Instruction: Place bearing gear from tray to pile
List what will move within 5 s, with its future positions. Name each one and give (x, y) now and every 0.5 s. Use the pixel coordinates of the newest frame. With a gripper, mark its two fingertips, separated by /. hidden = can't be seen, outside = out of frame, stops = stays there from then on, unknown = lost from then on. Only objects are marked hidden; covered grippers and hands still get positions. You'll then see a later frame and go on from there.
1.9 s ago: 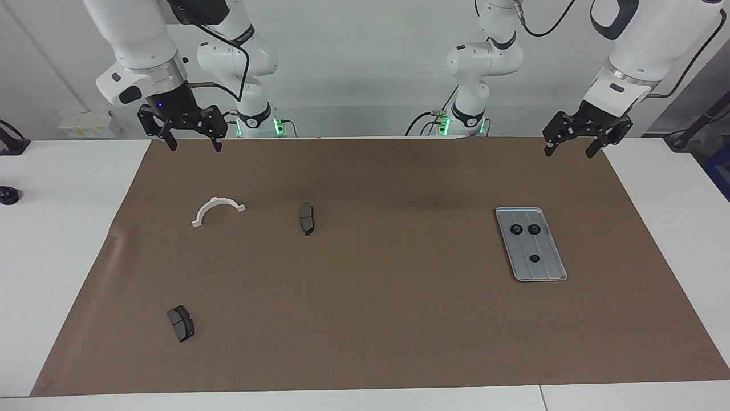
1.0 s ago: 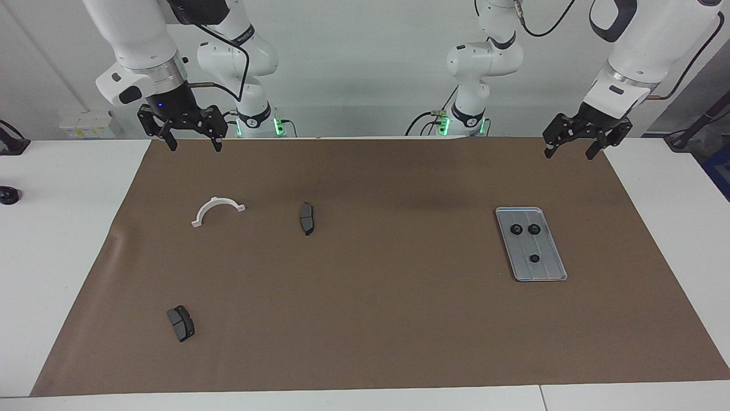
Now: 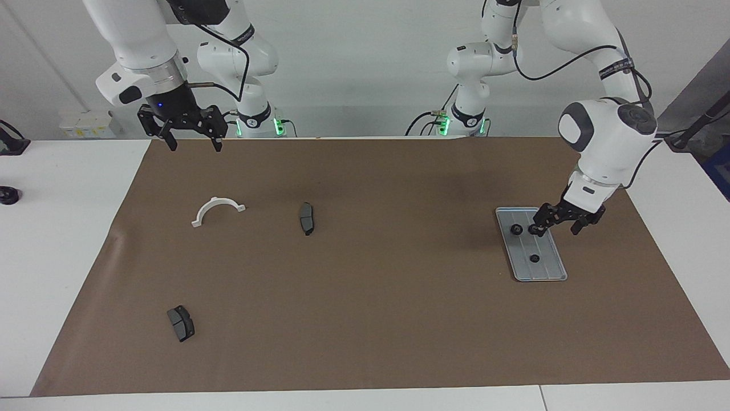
small black bearing gear: (534, 258) (534, 258) (534, 258) (534, 258) (534, 258) (534, 258) (534, 258) (528, 253) (481, 249) (429, 254) (394, 257)
robot's left gripper: (542, 235)/(574, 233) (529, 255)/(559, 253) (532, 259)/(546, 258) (528, 259)/(541, 259) (528, 259)/(540, 258) (529, 258)/(538, 257) (530, 257)/(537, 257) (539, 250)/(546, 249) (465, 246)/(472, 244) (396, 256)/(403, 254) (389, 256)/(410, 251)

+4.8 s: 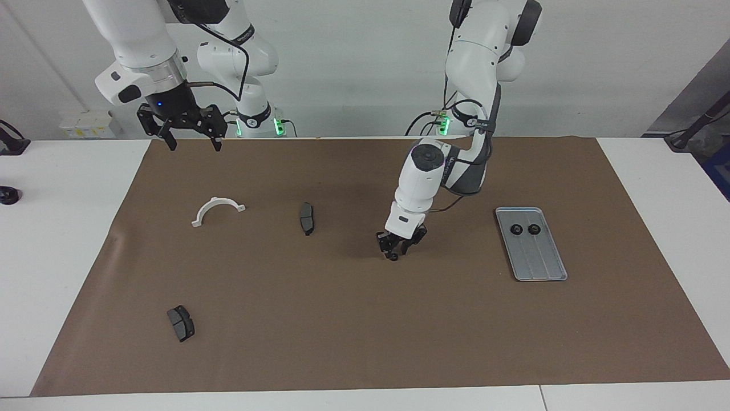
robot's left gripper: (387, 257)/(401, 254) (443, 249)/(469, 236) (511, 248)/(532, 230) (528, 238)/(542, 219) (517, 236)/(526, 222) (512, 236)/(520, 224) stops
robot's right gripper: (175, 147)/(216, 148) (177, 140)/(218, 142) (204, 151)/(246, 149) (250, 175)/(291, 172) (327, 223)/(364, 220) (380, 241)/(412, 239) (375, 254)/(408, 252) (376, 255)/(408, 253) (379, 257)/(406, 255) (382, 258)/(403, 256) (388, 258)/(398, 257)

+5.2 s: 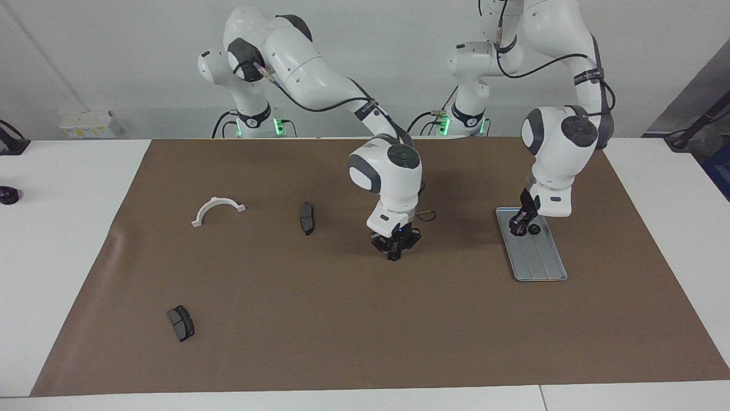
small black bearing gear: (394, 257) (378, 267) (340, 275) (262, 284) (211, 288) (201, 288) (207, 285) stops
black bearing gear: (516, 229) (496, 231) (467, 231) (414, 244) (385, 255) stops
robot's left gripper: (516, 235)/(522, 228) (512, 236)/(519, 230) (466, 233)/(475, 229) (405, 247)/(415, 245) (376, 259)/(387, 257) (372, 259)/(389, 256) (432, 242)/(458, 228) (501, 242)/(519, 221) (535, 237)/(547, 217) (530, 236)/(542, 217) (531, 235)/(539, 221)
robot's right gripper: (389, 258)/(397, 257) (385, 261)/(393, 261) (342, 276)/(350, 274) (252, 286)/(262, 284) (193, 291)/(203, 289) (199, 284)/(208, 282) (189, 284)/(215, 279) (227, 283)/(254, 279) (313, 272)/(333, 271) (373, 264)/(392, 262) (377, 262)/(399, 260)

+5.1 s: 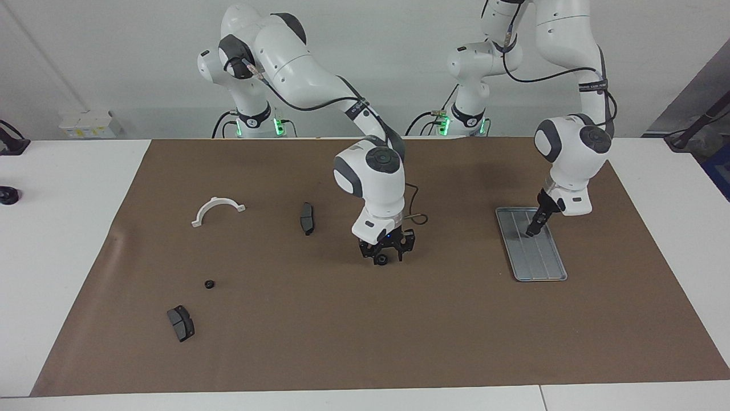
black bearing gear: (382, 259) (382, 259) (382, 259) (373, 263) (357, 270) (280, 289) (237, 282) (234, 270) (236, 263) stops
black bearing gear: (534, 229) (534, 229) (534, 229) (521, 232) (489, 232) (415, 241) (378, 255) (374, 261) stops
robot's left gripper: (531, 236)/(539, 221) (531, 236)/(537, 226) (532, 235)/(536, 228) (532, 240)/(538, 233) (490, 237)/(499, 231) (413, 242)/(423, 240) (369, 259)/(380, 258) (367, 262)/(383, 260) (391, 256)/(420, 248) (478, 226)/(512, 222) (526, 197)/(563, 199)
robot's right gripper: (376, 263)/(398, 260) (371, 263)/(392, 261) (372, 263)/(389, 260) (374, 262)/(386, 261) (354, 271)/(366, 270) (272, 292)/(285, 290) (228, 285)/(241, 283) (226, 264)/(239, 262) (217, 261)/(246, 259) (260, 262)/(289, 262) (332, 269)/(356, 268)

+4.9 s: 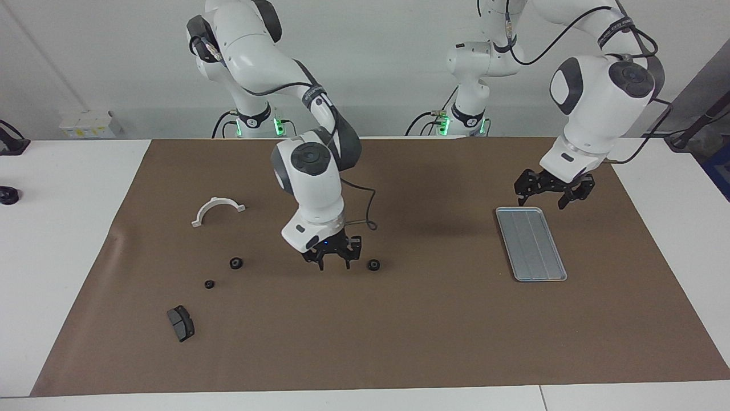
black bearing gear: (374, 265) (374, 265) (374, 265) (374, 265) (373, 266) (361, 270) (311, 285) (244, 303) (229, 317) stops
robot's left gripper: (522, 204)/(559, 207) (531, 161)/(570, 164) (544, 141)/(583, 143) (539, 147)/(577, 149) stops
robot's right gripper: (320, 268)/(345, 266) (366, 270)/(388, 268) (366, 268)/(389, 266) (362, 265)/(384, 264) (367, 265)/(378, 264) (361, 268)/(372, 267) (293, 286)/(306, 285) (224, 303)/(237, 300) (215, 310)/(232, 306) (216, 307)/(244, 301) (197, 263)/(228, 259)

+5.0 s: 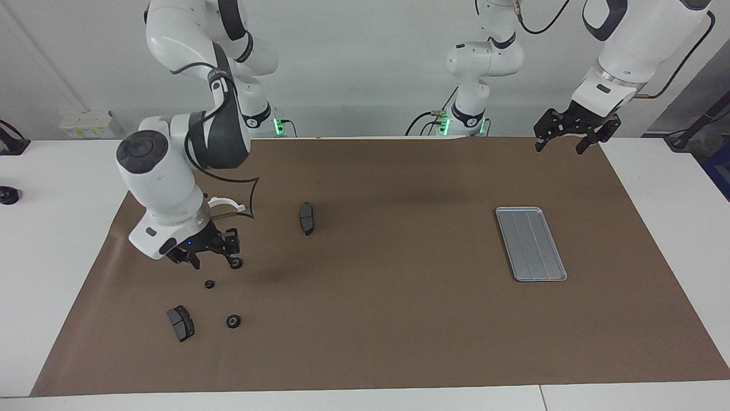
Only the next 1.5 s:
robot's right gripper: (198, 265)/(229, 260) (173, 194)/(208, 191) (171, 149)/(208, 146) (176, 152)/(218, 150)

